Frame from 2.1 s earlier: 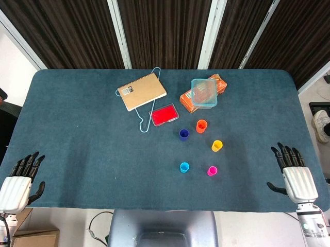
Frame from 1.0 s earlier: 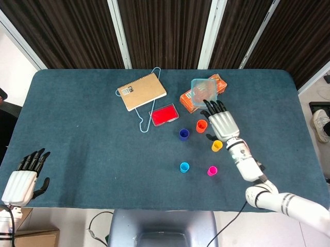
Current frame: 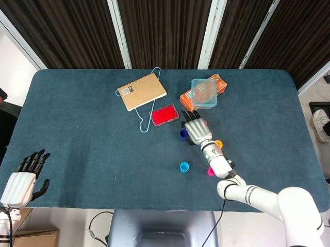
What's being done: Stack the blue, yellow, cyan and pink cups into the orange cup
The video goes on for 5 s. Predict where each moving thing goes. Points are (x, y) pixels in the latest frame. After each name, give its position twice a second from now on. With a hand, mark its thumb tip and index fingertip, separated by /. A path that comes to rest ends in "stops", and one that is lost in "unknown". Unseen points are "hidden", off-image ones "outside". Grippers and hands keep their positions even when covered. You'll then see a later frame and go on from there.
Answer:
dark blue cup: (184, 135) (186, 132) (204, 118) (203, 122) (202, 126) stops
yellow cup: (217, 146) (217, 146) (217, 146) (217, 146) (217, 146) (217, 146) (217, 146) (217, 147) (212, 128) (205, 121) (204, 122)
right robot hand: (187, 139)/(182, 124) (188, 137)/(184, 123) (207, 124)/(204, 110) (205, 128)/(202, 112) (207, 138)/(200, 115) (222, 160)/(213, 140) (224, 152)/(218, 136) (219, 151)/(216, 138) (213, 133)/(212, 121) (206, 126)/(206, 113) (199, 135)/(195, 118)

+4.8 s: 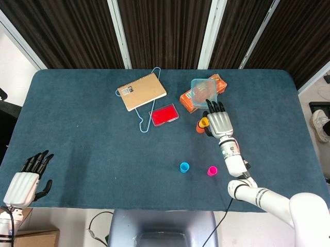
cyan cup: (185, 167) (185, 167) (185, 167) (185, 168) (188, 148) (202, 123) (203, 122) (202, 125) stops
right robot hand: (205, 128)/(204, 114) (191, 145)/(183, 124) (189, 170)/(178, 156) (188, 171)/(180, 159) (190, 153)/(185, 142) (204, 128)/(201, 116) (206, 126)/(202, 112) (202, 131)/(197, 110) (206, 182)/(195, 166) (216, 174)/(208, 162) (216, 175)/(209, 164)

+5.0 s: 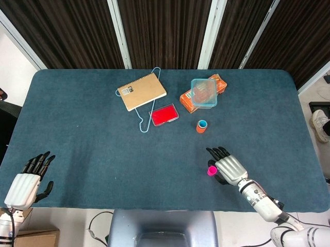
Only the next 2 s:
pink cup: (212, 171) (213, 171) (209, 135) (206, 118) (205, 122)
right robot hand: (216, 175)/(209, 164) (215, 175)/(210, 165) (210, 140)/(208, 129) (207, 123)/(206, 112) (206, 128)/(205, 116)

